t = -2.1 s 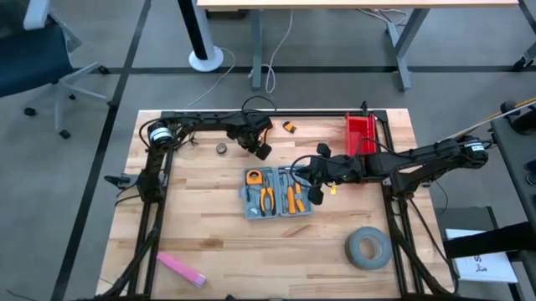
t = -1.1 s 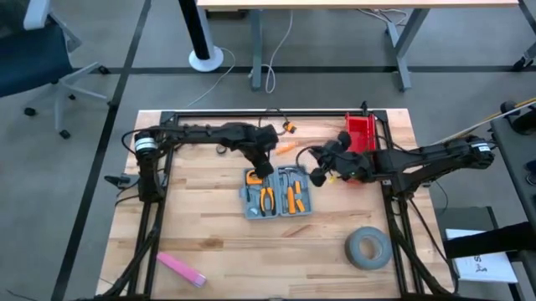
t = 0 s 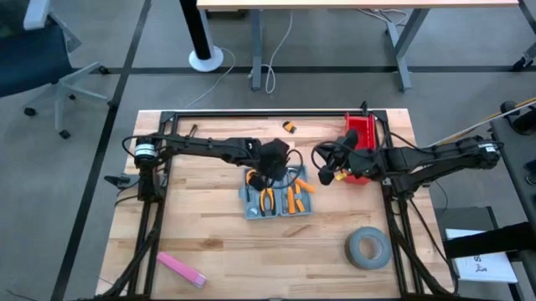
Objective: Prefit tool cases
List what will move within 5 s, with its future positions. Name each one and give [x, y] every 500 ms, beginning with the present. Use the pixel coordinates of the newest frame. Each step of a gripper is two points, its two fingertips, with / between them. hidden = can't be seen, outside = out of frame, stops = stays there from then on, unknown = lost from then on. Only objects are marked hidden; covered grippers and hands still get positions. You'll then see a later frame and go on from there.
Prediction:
orange utility knife: [301, 183] [301, 186] [302, 191] [301, 195] [303, 199] [300, 200] [297, 202] [296, 204] [296, 205] [298, 206] [300, 207]
robot's left gripper: [280, 168]/[279, 169] [284, 163]/[282, 164] [291, 163]/[290, 164] [294, 165]/[293, 166] [298, 171]/[296, 172] [297, 170]/[296, 170] [296, 170]/[294, 170] [293, 173]/[291, 174] [297, 178]/[295, 178] [305, 178]/[300, 181] [299, 176]/[294, 180]
robot's right gripper: [315, 148]/[316, 147] [315, 151]/[316, 150] [326, 145]/[327, 144] [327, 145]/[328, 144] [327, 145]/[327, 145] [325, 149]/[326, 148] [325, 150]/[325, 149] stops

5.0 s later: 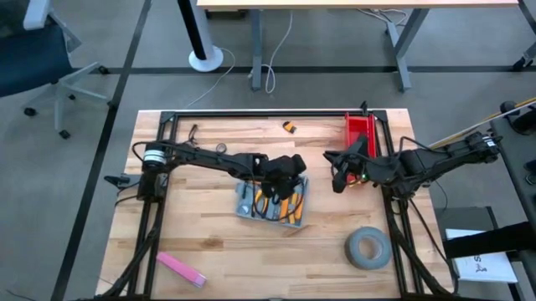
robot's left gripper: [299, 176]/[294, 180] [291, 191]/[289, 194] [278, 199]/[278, 203] [274, 202]/[276, 205] [266, 210]/[267, 215] [253, 204]/[255, 209] [239, 204]/[241, 207] stops
robot's right gripper: [325, 154]/[325, 153] [321, 167]/[321, 166] [311, 186]/[311, 186] [300, 212]/[300, 211] [295, 226]/[296, 225] [294, 227]/[295, 226] [295, 227]/[295, 226] [300, 225]/[300, 224] [301, 205]/[302, 204] [305, 193]/[305, 192] [306, 188]/[306, 187]

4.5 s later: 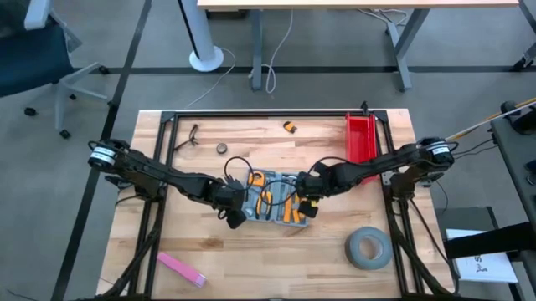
orange utility knife: [295, 211] [295, 211] [297, 211] [299, 212] [299, 212] [299, 212] [301, 210] [305, 207] stops
robot's left gripper: [236, 204]/[239, 209] [237, 203]/[240, 208] [239, 202]/[242, 208] [239, 203]/[242, 208] [239, 202]/[242, 208] [239, 202]/[243, 208] [239, 202]/[243, 208] [240, 203]/[243, 209] [241, 208]/[245, 213] [250, 204]/[253, 211] [252, 186]/[255, 193]
robot's right gripper: [305, 193]/[305, 192] [306, 188]/[306, 187] [305, 200]/[305, 199] [304, 197]/[305, 196] [295, 217]/[295, 216] [292, 224]/[292, 223] [298, 223]/[297, 219] [301, 224]/[300, 217] [306, 219]/[305, 212] [303, 217]/[303, 210] [301, 218]/[301, 212]

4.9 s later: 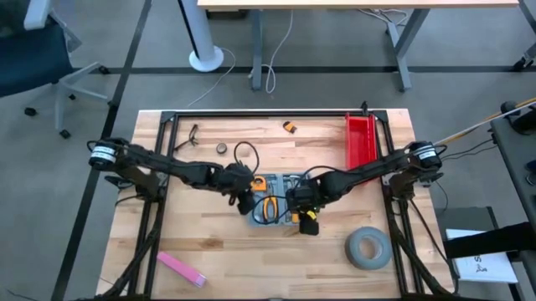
grey tool case: [280, 199] [280, 199] [280, 200] [279, 206] [278, 210] stops
robot's left gripper: [252, 189]/[255, 195] [252, 184]/[256, 190] [250, 189]/[254, 196] [247, 207]/[250, 213] [248, 211]/[252, 218] [248, 212]/[252, 218] [248, 213]/[252, 219] [249, 214]/[253, 220] [249, 214]/[253, 221] [251, 212]/[255, 219] [256, 211]/[259, 219]
robot's right gripper: [300, 218]/[301, 212] [302, 215]/[303, 209] [302, 215]/[303, 209] [305, 213]/[306, 208] [308, 224]/[309, 217] [306, 222]/[307, 214] [311, 217]/[312, 210] [315, 219]/[318, 212] stops

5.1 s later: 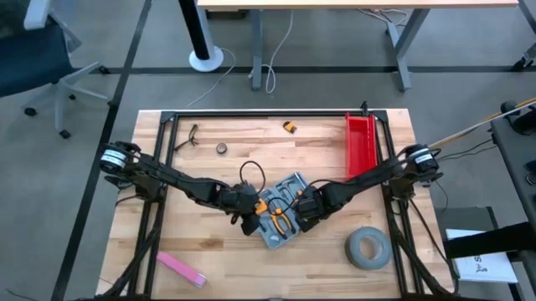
grey tool case: [282, 210] [281, 212] [279, 217] [276, 215] [276, 215] [276, 215] [275, 215] [274, 216] [272, 218] stops
orange utility knife: [309, 202] [307, 203] [301, 205] [297, 205] [296, 205] stops
orange-handled screwdriver: [297, 190] [295, 191] [288, 193] [287, 192] [286, 192] [286, 192] [286, 191] [285, 192] [283, 194] stops
robot's right gripper: [314, 218]/[319, 214] [314, 218]/[318, 214] [312, 214]/[314, 212] [307, 213]/[307, 213] [308, 219]/[310, 216] [307, 219]/[310, 214] [304, 218]/[308, 213] [309, 218]/[310, 216] [302, 218]/[302, 218] stops

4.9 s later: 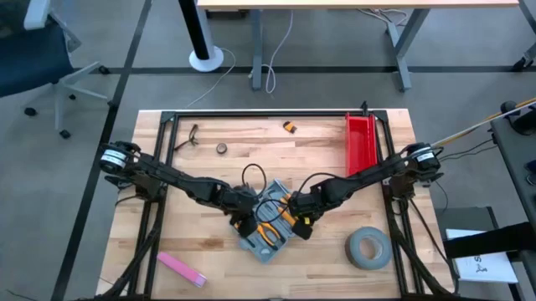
robot's left gripper: [254, 214]/[257, 222] [249, 220]/[251, 228] [248, 222]/[251, 230] [250, 219]/[253, 226] [249, 227]/[251, 235] [246, 224]/[247, 232] [245, 219]/[246, 228] [246, 219]/[247, 227] stops

